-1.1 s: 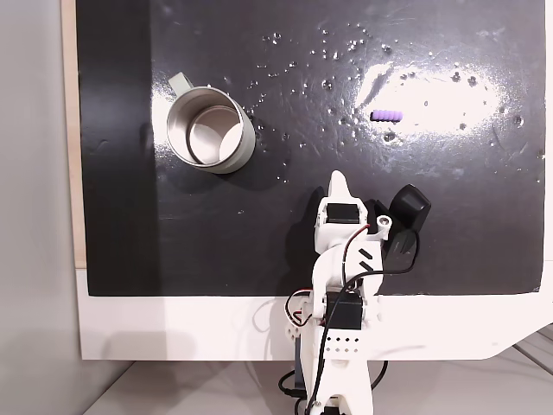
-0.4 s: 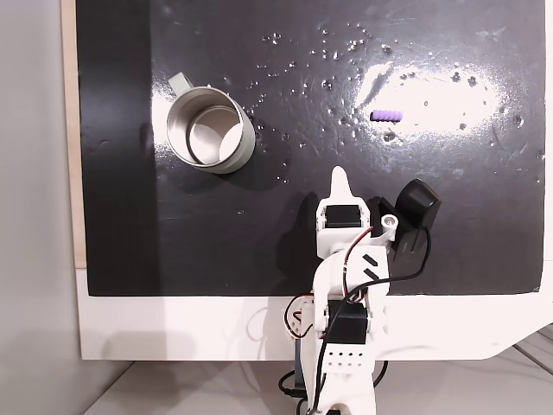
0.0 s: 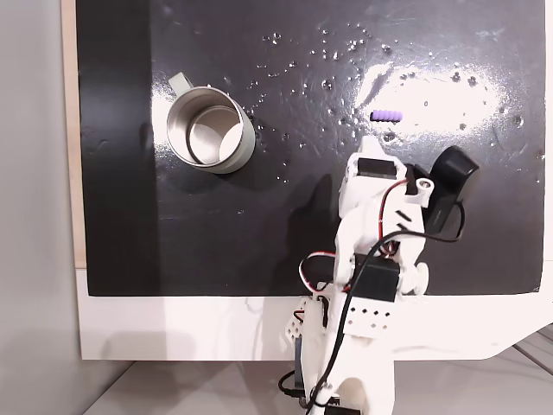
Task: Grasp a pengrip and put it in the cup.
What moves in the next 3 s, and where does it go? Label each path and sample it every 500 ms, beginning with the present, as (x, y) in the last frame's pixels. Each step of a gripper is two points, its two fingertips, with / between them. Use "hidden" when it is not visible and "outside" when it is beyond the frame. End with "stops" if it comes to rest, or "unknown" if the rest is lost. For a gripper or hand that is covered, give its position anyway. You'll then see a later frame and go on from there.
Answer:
gripper: (366, 148)/(366, 148) (384, 117)/(384, 117) (387, 120)/(397, 99) (384, 129)/(394, 107) (385, 133)/(385, 132) (363, 114)/(363, 114) (262, 105)/(262, 105)

